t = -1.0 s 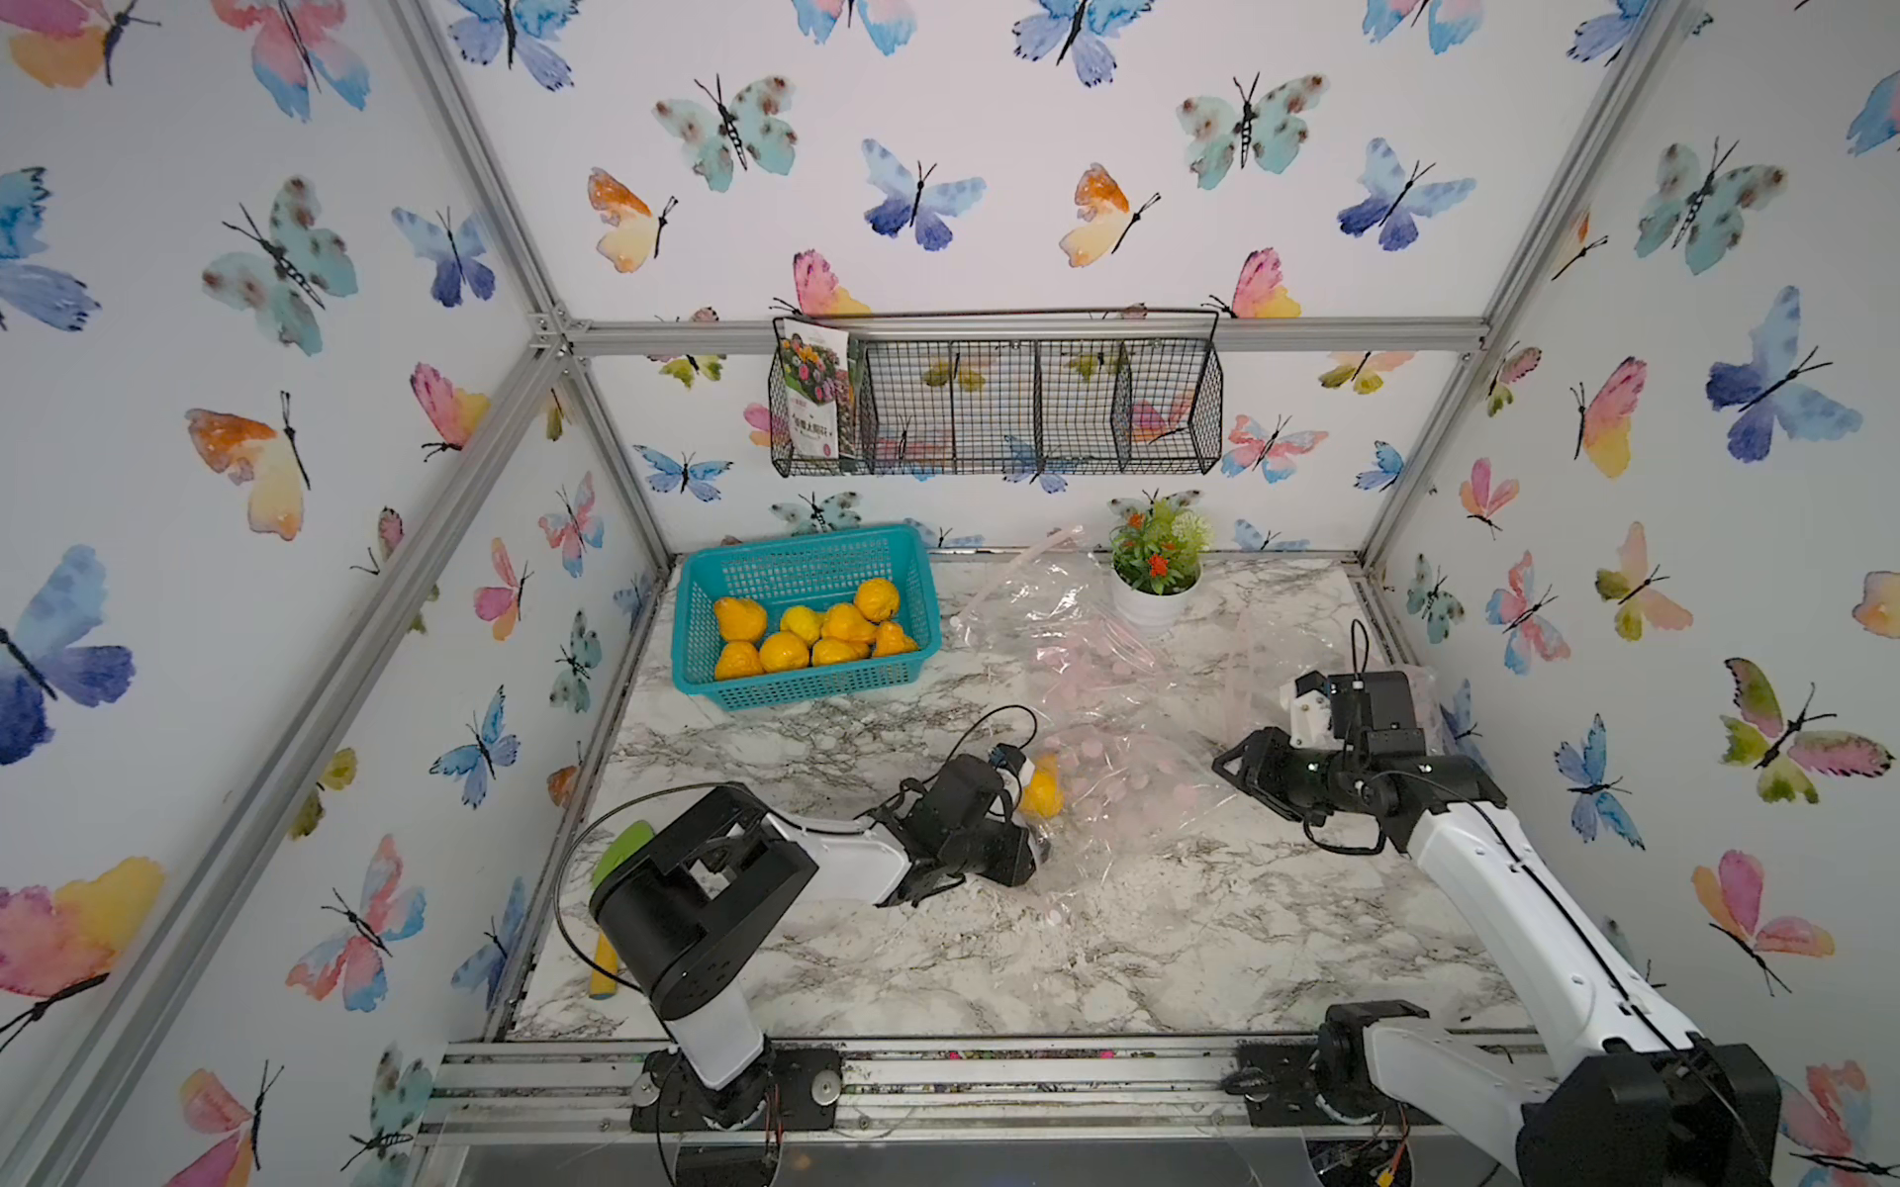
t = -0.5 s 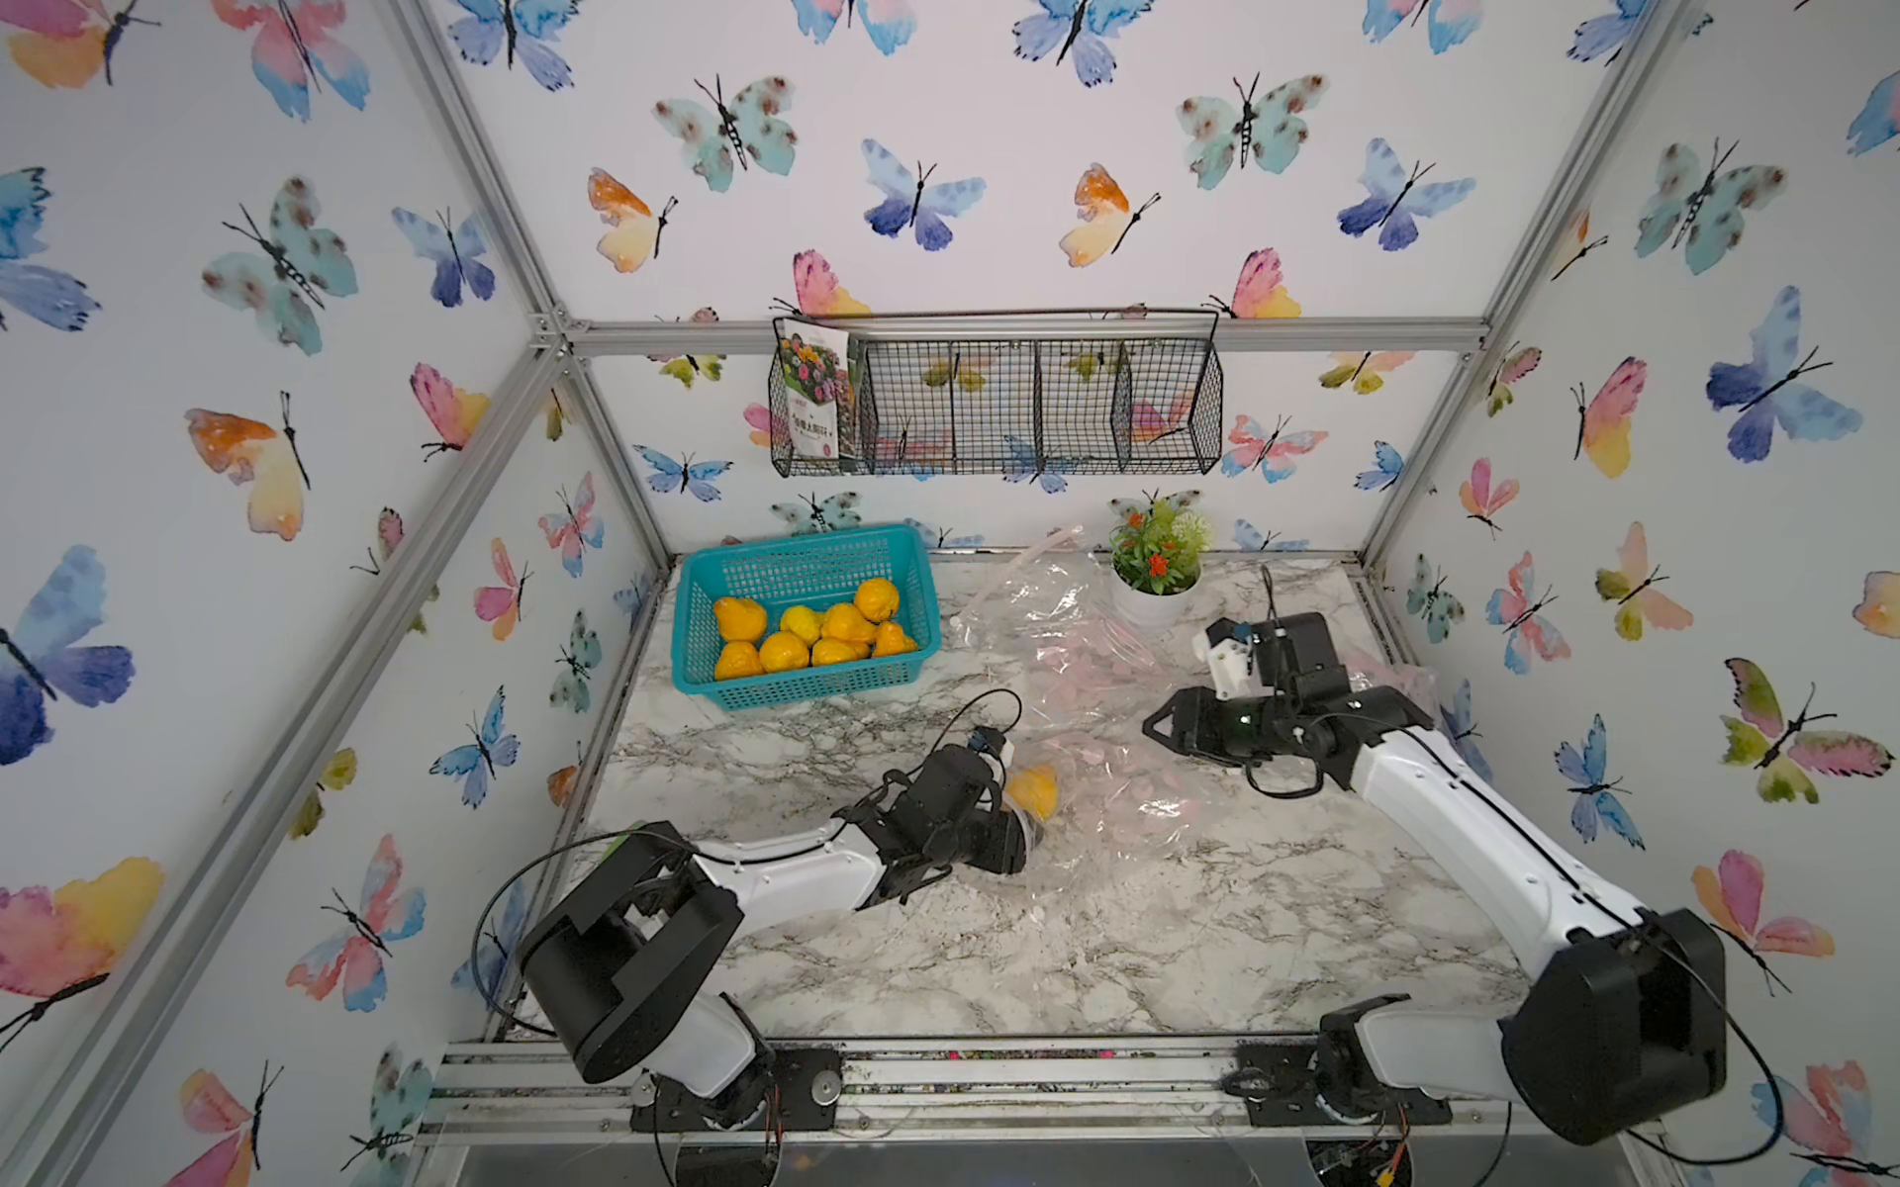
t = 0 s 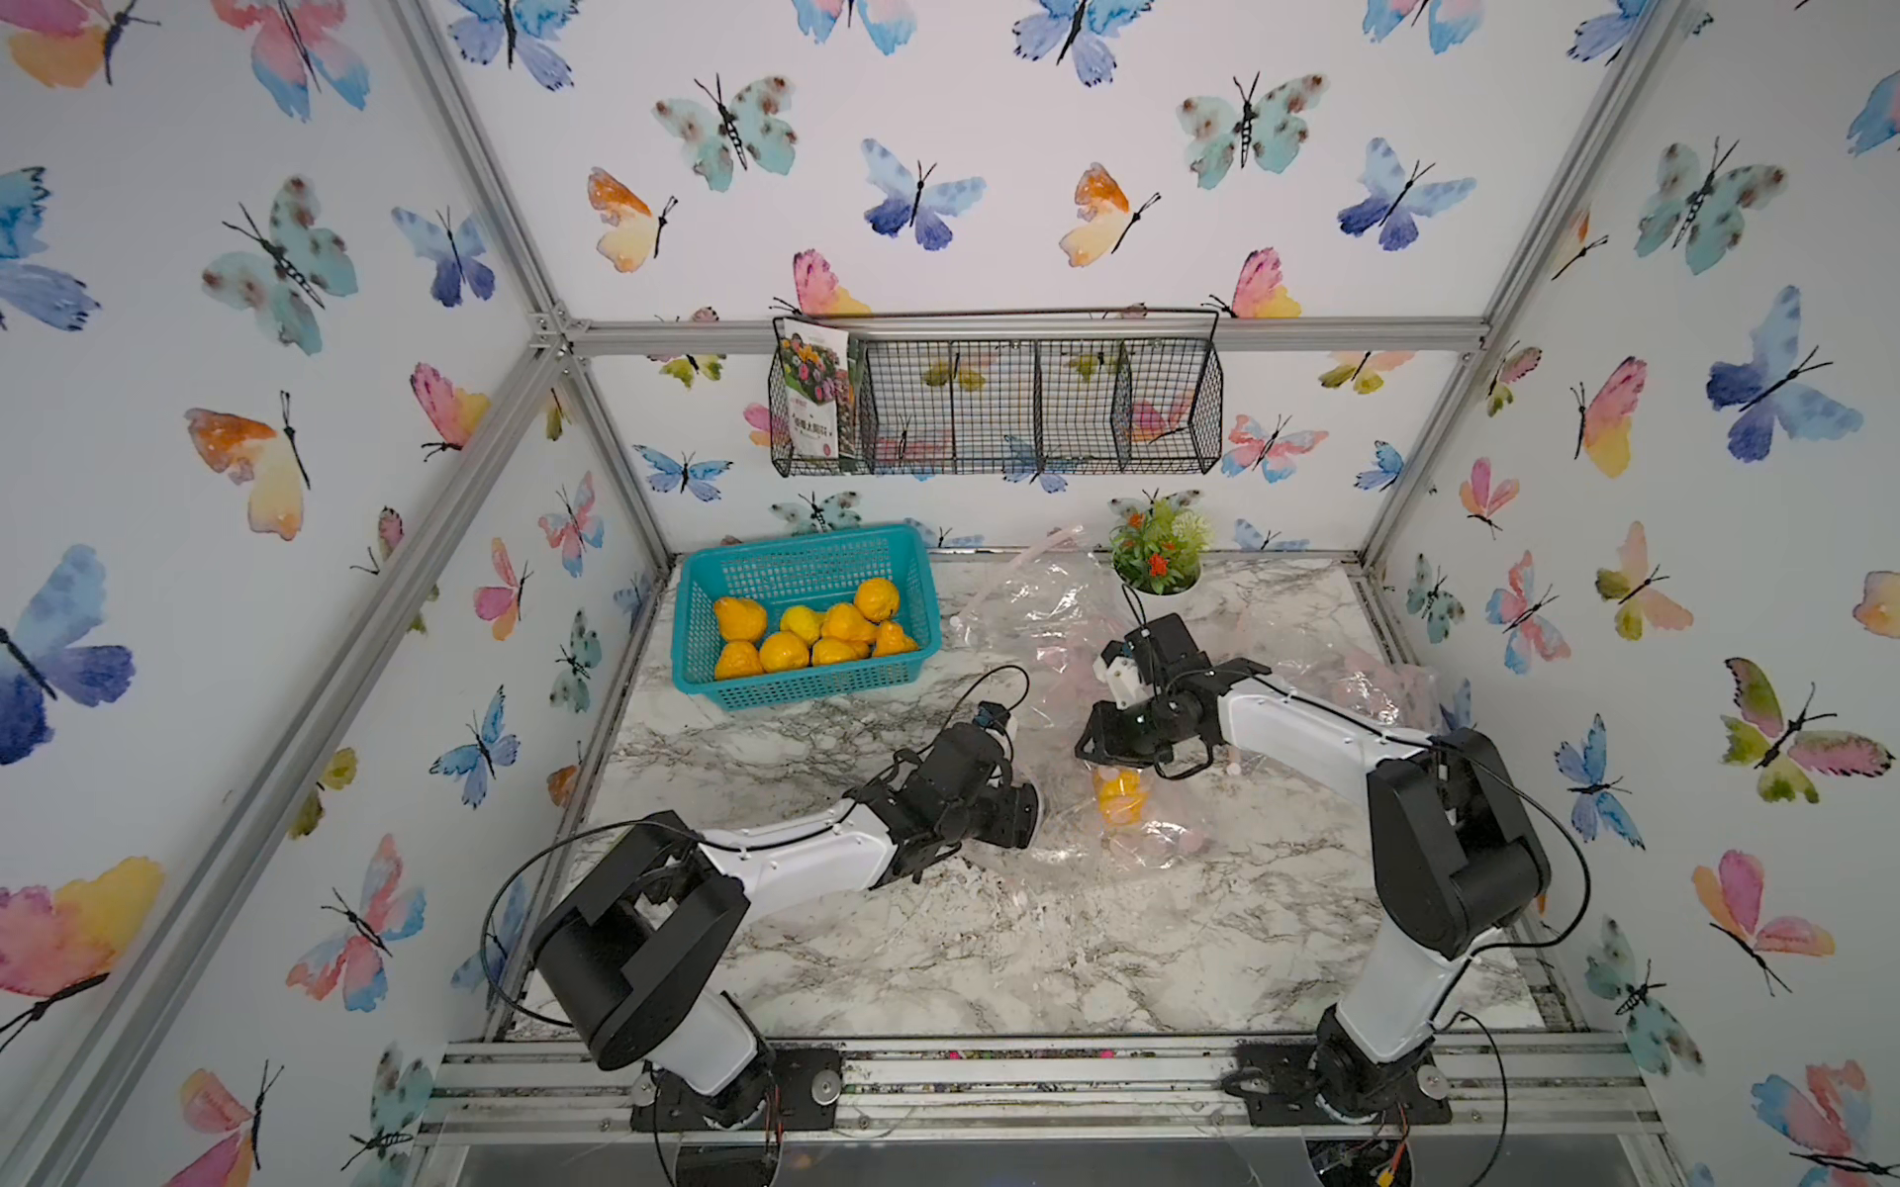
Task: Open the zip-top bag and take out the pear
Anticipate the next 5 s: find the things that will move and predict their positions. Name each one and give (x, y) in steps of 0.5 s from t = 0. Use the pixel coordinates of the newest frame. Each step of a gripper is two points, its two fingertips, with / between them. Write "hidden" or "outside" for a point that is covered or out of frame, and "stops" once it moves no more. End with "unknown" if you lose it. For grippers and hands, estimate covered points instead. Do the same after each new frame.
yellow pear: (1119, 792) (1145, 819) (1147, 815) (1140, 809) (1097, 804) (1067, 802) (1069, 793) (1057, 798) (1003, 801) (962, 763) (988, 808)
clear zip-top bag: (1110, 807) (1121, 825) (1123, 825) (1124, 826) (1118, 826) (1110, 818) (1107, 817) (1107, 822) (1087, 819) (1038, 798) (1065, 822)
left gripper: (1048, 822)/(1045, 804) (1055, 824)/(1052, 805) (1063, 831)/(1059, 814) (1074, 840)/(1067, 821) (1081, 838)/(1075, 814) (1084, 830)/(1090, 794) (1080, 825)/(1089, 786) (1063, 828)/(1069, 786) (1012, 834)/(1015, 789) (971, 789)/(973, 750) (996, 830)/(996, 796)
right gripper: (1075, 745)/(1081, 757) (1114, 769)/(1123, 780) (1143, 778)/(1151, 790) (1158, 798)/(1164, 810) (1131, 804)/(1136, 820) (1115, 798)/(1120, 826) (1114, 822)/(1125, 839) (1131, 825)/(1140, 834) (1173, 801)/(1179, 810) (1145, 788)/(1151, 798) (1084, 790)/(1091, 802)

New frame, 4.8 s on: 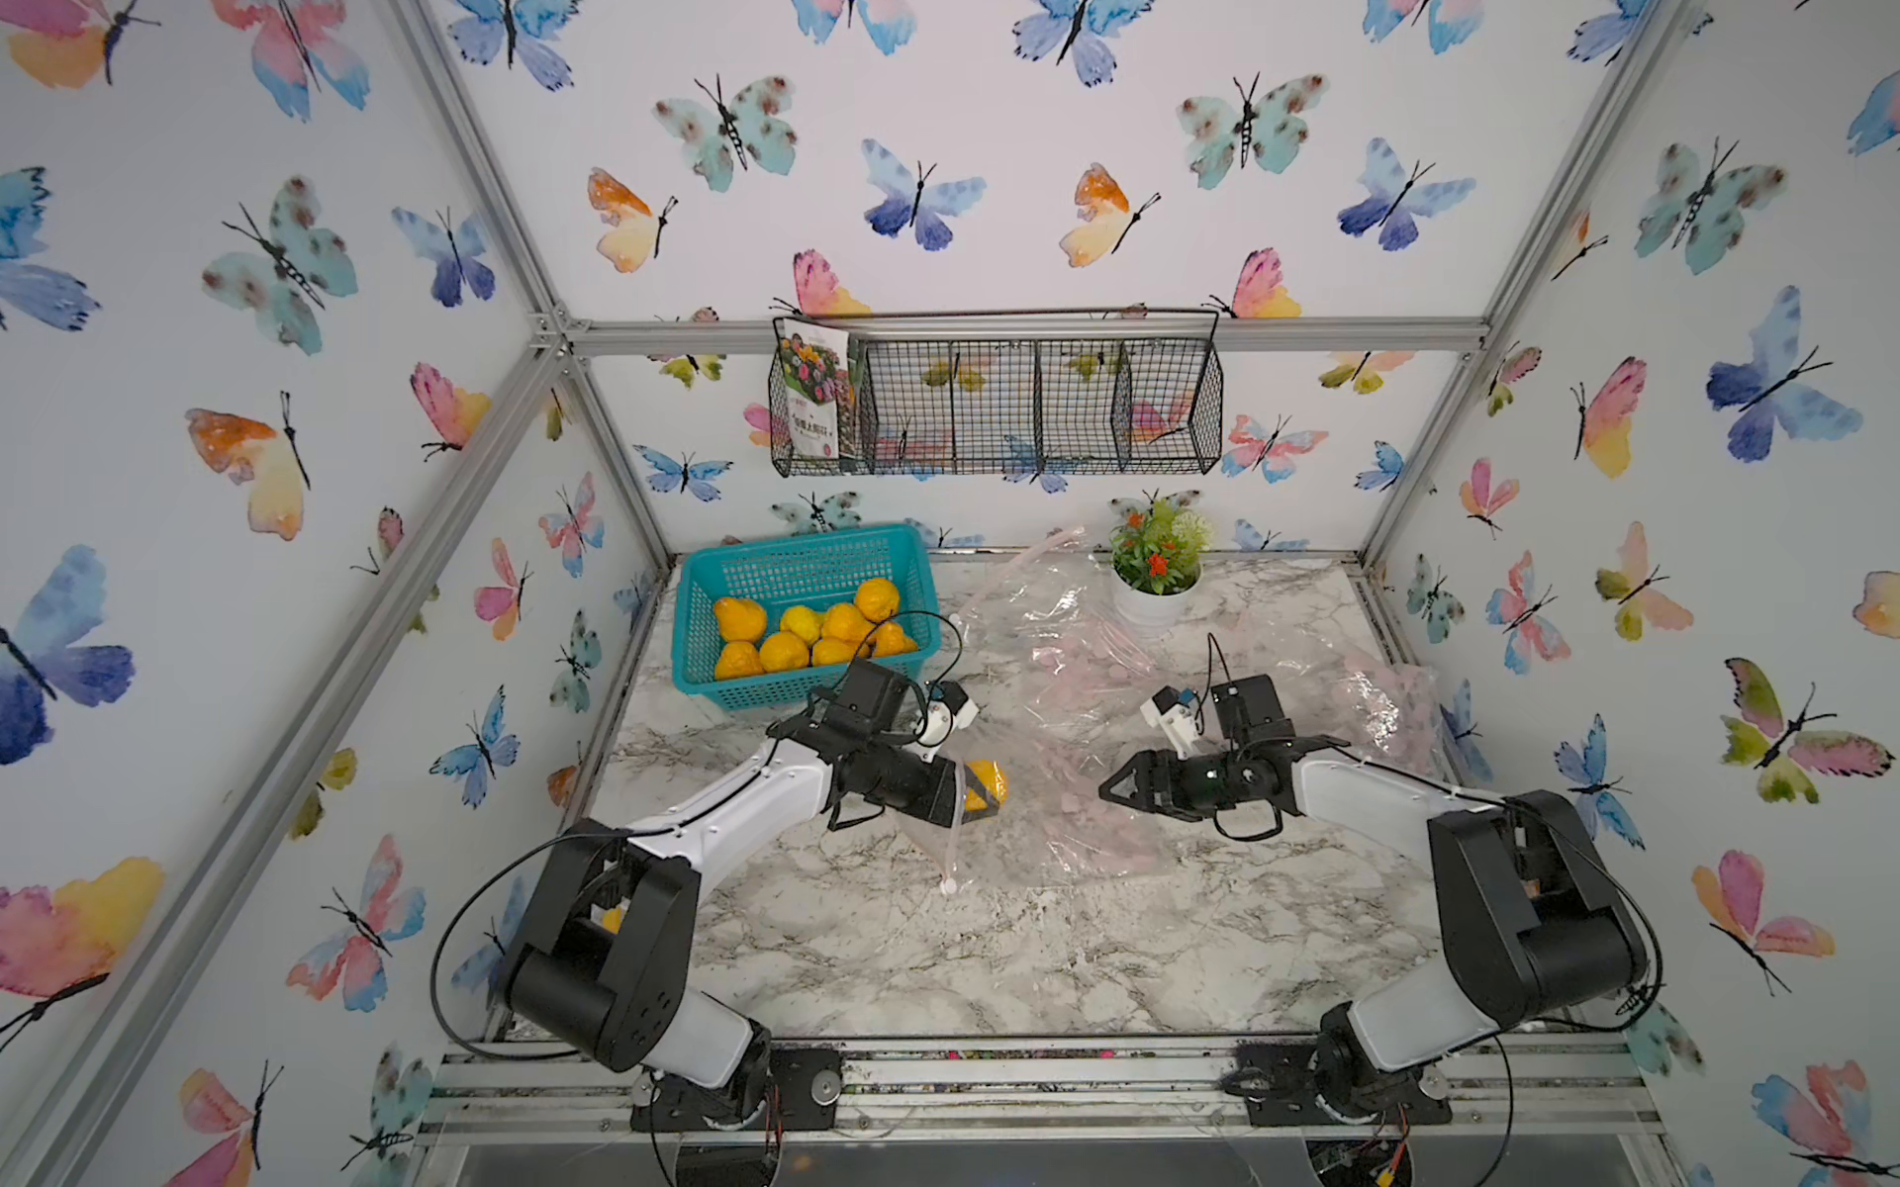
yellow pear: (980, 786) (1001, 840) (1024, 836) (1020, 841) (997, 853) (938, 724) (879, 599) stops
clear zip-top bag: (1054, 810) (1081, 840) (1089, 838) (1087, 835) (1078, 832) (1054, 816) stops
left gripper: (989, 807)/(986, 775) (1006, 864)/(1012, 828) (1028, 861)/(1038, 826) (1023, 868)/(1035, 831) (1001, 880)/(1012, 842) (950, 751)/(953, 712) (894, 617)/(885, 585) (896, 625)/(887, 587) (863, 652)/(854, 616) (831, 766)/(825, 725) (812, 783)/(800, 729)
right gripper: (1098, 786)/(1104, 798) (1063, 795)/(1072, 807) (1061, 789)/(1070, 803) (1063, 777)/(1071, 792) (1069, 760)/(1073, 777) (1072, 754)/(1075, 772) (1078, 724)/(1084, 742) (1120, 692)/(1128, 717) (1197, 707)/(1196, 748) (1221, 734)/(1218, 778) (1236, 720)/(1224, 776)

